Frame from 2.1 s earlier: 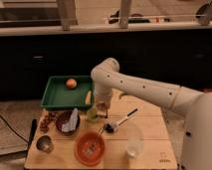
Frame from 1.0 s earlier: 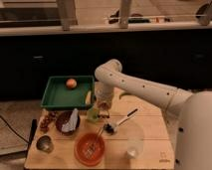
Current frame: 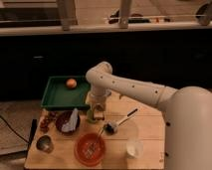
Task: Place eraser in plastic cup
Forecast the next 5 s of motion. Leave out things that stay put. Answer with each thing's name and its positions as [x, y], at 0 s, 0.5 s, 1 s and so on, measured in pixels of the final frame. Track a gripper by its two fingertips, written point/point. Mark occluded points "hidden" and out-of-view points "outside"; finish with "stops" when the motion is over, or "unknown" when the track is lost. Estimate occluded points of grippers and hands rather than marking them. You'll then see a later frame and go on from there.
beige block eraser: [99, 112] [97, 113] [95, 113] stops
robot's right gripper: [98, 111]/[96, 111] [100, 113]/[92, 113] [104, 111]/[84, 112] [103, 111]/[81, 112] [104, 109]/[82, 111] [105, 107]/[83, 108] stops

